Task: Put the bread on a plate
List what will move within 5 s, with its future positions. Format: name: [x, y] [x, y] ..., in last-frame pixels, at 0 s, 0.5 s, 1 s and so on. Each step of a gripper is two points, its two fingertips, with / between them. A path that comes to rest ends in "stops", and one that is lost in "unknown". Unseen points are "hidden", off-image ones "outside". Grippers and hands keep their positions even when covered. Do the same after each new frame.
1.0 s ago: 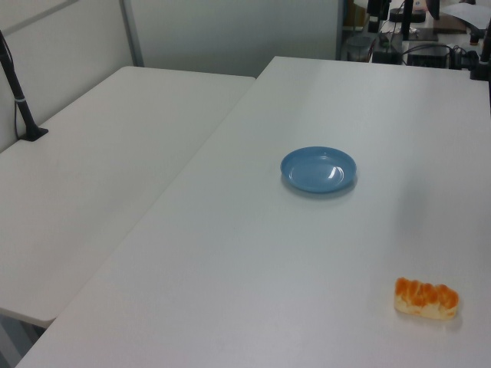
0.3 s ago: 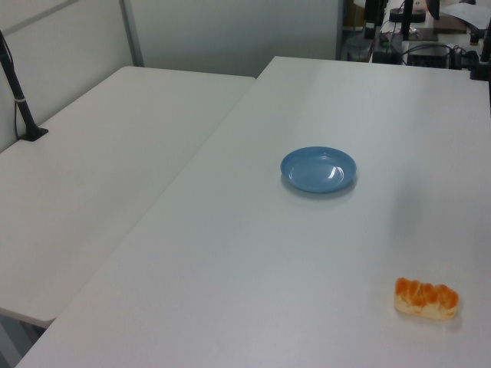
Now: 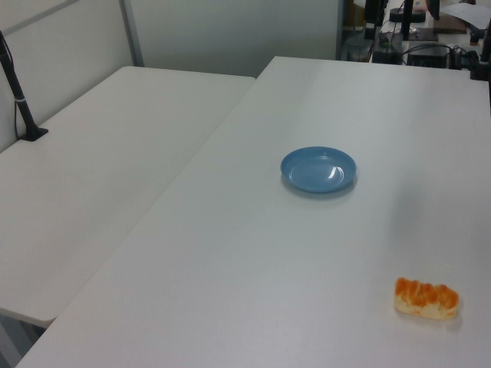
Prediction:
gripper: [377, 27]/[369, 40] [377, 30]/[370, 43] [381, 36]/[376, 49] [384, 48]/[380, 62] [383, 108]/[377, 129] [428, 155]/[435, 177] [451, 210]/[472, 241] [436, 238]/[448, 269] [444, 262]/[453, 295] [432, 277]/[439, 311] [432, 285]/[438, 314]

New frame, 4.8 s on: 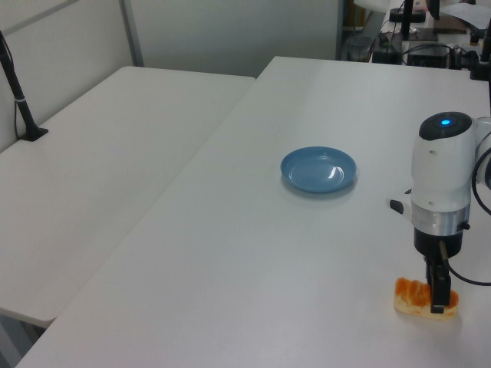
bread with orange topping: [426, 298] [416, 289] [397, 264] [352, 184] [315, 117] [309, 116] [308, 135] [311, 159] [315, 168] stops
gripper: [432, 281]/[438, 314] [432, 296]/[435, 312] [406, 265]/[406, 278] [344, 156]/[340, 164] [325, 118]/[319, 126] [318, 118]/[312, 125] [315, 134]/[311, 141] [320, 159]/[316, 167] [322, 152]/[313, 169] [329, 113]/[316, 133] [367, 45]/[355, 64]

